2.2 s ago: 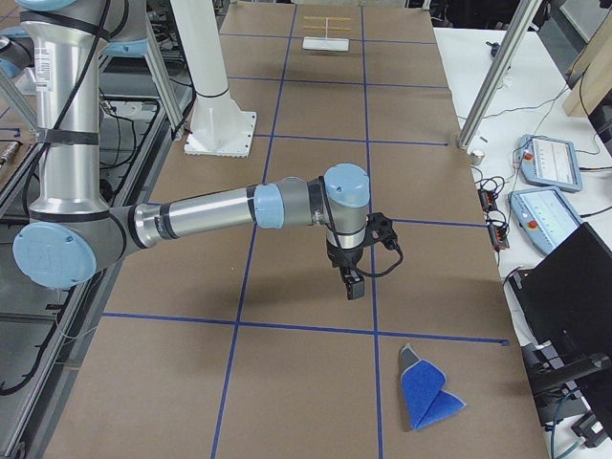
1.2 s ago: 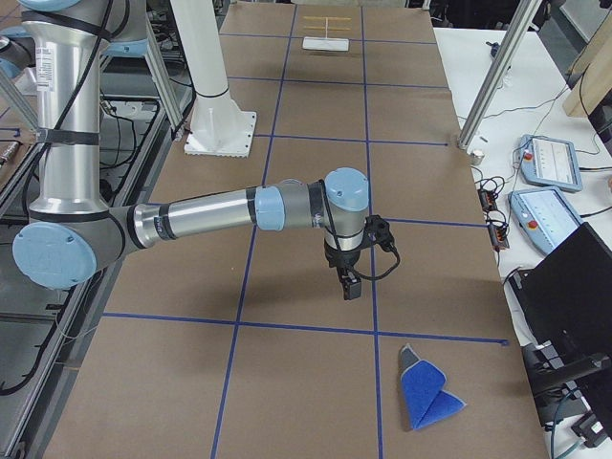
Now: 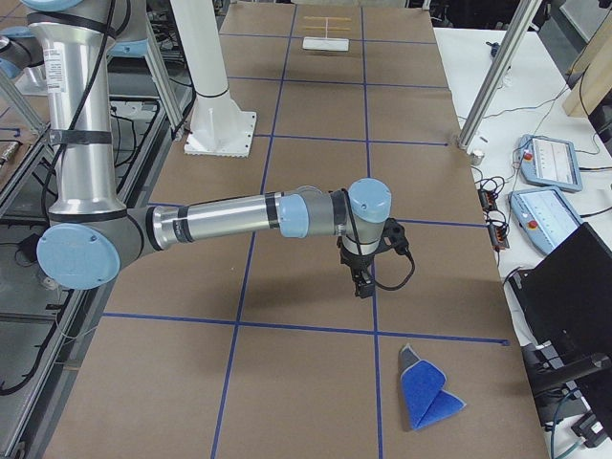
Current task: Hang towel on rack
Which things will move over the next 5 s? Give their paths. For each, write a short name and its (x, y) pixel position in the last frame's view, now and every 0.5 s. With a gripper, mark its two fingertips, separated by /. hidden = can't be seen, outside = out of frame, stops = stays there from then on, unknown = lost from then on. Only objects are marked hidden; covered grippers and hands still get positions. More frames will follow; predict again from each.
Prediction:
blue towel: (427, 392) (427, 392) (427, 392) (427, 392) (427, 392) (427, 392) (427, 392) (430, 395) (433, 398) (431, 375) (426, 329)
robot's right gripper: (342, 261)/(355, 291) (380, 302)/(400, 331) (397, 343)/(420, 371) (403, 356)/(428, 380) (408, 350)/(434, 370) (401, 351)/(426, 370) (394, 354)/(417, 372) (397, 362)/(413, 374) (409, 371)/(410, 371) (434, 358)/(434, 359) (446, 313)/(446, 314)

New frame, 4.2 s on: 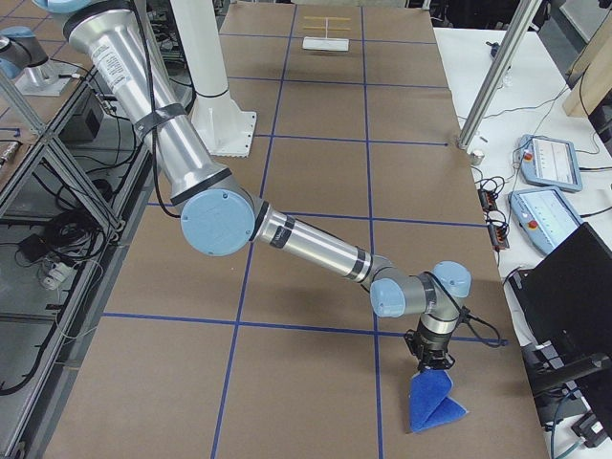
blue towel: (434, 400) (429, 354) (424, 308) (417, 261) (397, 199) (378, 139) (370, 121) (365, 113) (361, 104) (356, 92) (351, 81)
robot's left gripper: outside/(331, 6) outside/(331, 6) outside/(331, 6) (341, 1)/(338, 5) (348, 9)/(348, 8) (352, 25)/(360, 23) (357, 33)/(362, 30) (361, 38)/(361, 32) (346, 56)/(348, 45) (343, 63)/(355, 49) (346, 61)/(364, 47)
robot's right gripper: (418, 369)/(419, 370) (443, 340)/(443, 340) (439, 285)/(440, 285) (418, 215)/(419, 215) (392, 159)/(392, 160) (376, 119)/(376, 119) (369, 103)/(369, 104) (364, 97)/(364, 98) (357, 86)/(358, 87) (352, 72)/(352, 73) (347, 62)/(347, 62)

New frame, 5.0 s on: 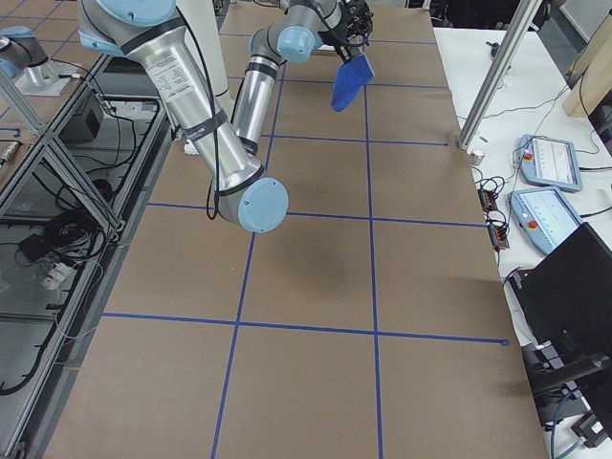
blue towel: (351, 81) (348, 78) (345, 75) (342, 72) (342, 69) (341, 66) (340, 65) (339, 63) (338, 62) (336, 60) (332, 59)
robot's left gripper: (346, 61)/(364, 47) (346, 59)/(363, 44) (351, 61)/(355, 43) (336, 66)/(349, 47) (332, 68)/(353, 54) stops
robot's right gripper: (347, 62)/(347, 63) (342, 60)/(343, 60) (338, 56)/(338, 57) (336, 54)/(336, 54) (335, 50)/(335, 50) (334, 49)/(335, 49) (335, 48)/(336, 49) (332, 45)/(332, 45) (331, 44)/(331, 45) (329, 42)/(330, 42) (322, 40)/(322, 40)

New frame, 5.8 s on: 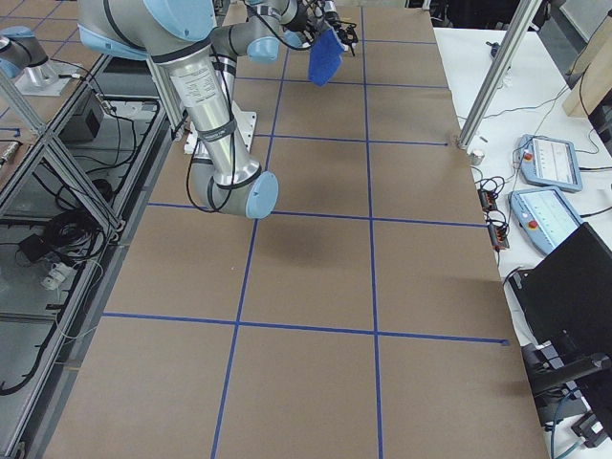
blue towel: (325, 56) (324, 56) (325, 57) (329, 59) (339, 62) (349, 66) (354, 60) (353, 42) (352, 24) (346, 16) (337, 17)
robot's left gripper: (329, 67)/(352, 56) (328, 69)/(350, 58) (325, 72)/(344, 64) (331, 71)/(332, 70) (333, 67)/(333, 67) (344, 62)/(345, 61) (365, 41)/(365, 41) (372, 21)/(372, 21) (360, 4)/(360, 4) (348, 4)/(348, 4) (339, 2)/(339, 2)
robot's right gripper: (317, 36)/(317, 36) (316, 35)/(317, 36) (316, 35)/(317, 36) (316, 35)/(316, 36) (316, 35)/(317, 36) (312, 27)/(319, 45) (315, 30)/(324, 54) (323, 46)/(331, 70) (333, 63)/(339, 86) (337, 68)/(342, 90) (337, 72)/(342, 94)

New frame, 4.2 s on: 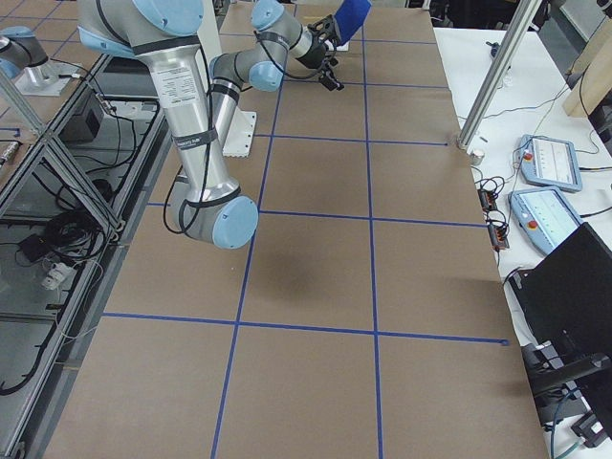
blue towel: (351, 16) (342, 17) (333, 17) (328, 17) (329, 15) (327, 19) (323, 26) stops
robot's left gripper: (353, 4)/(353, 3) (346, 4)/(346, 3) (334, 2)/(334, 2) (331, 5)/(331, 5) (327, 7)/(327, 7) (321, 6)/(322, 5) (320, 8)/(326, 3) (326, 10)/(333, 6) outside/(346, 4) outside outside
robot's right gripper: (336, 66)/(341, 88) (337, 68)/(342, 90) (340, 80)/(344, 102) (349, 104)/(351, 125) (353, 124)/(357, 142) (356, 125)/(360, 143) (356, 125)/(360, 143) (356, 132)/(360, 151) (366, 159)/(375, 179) (377, 198)/(389, 223) (369, 233)/(382, 261)

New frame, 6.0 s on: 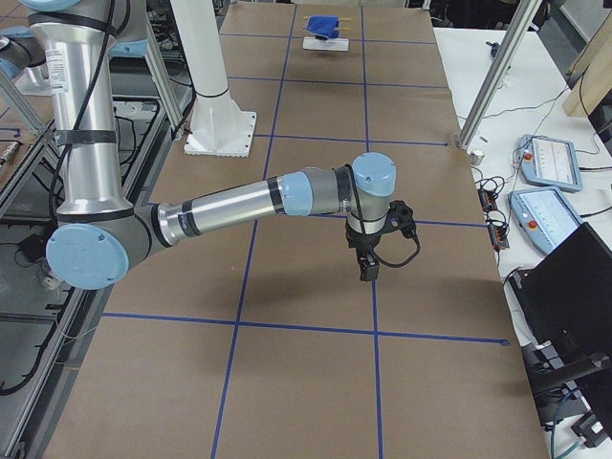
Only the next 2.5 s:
robot's right gripper: (353, 249)/(365, 279) (351, 251)/(364, 280) (350, 248)/(364, 277) (349, 246)/(363, 274) (341, 245)/(354, 274) (334, 248)/(346, 277)

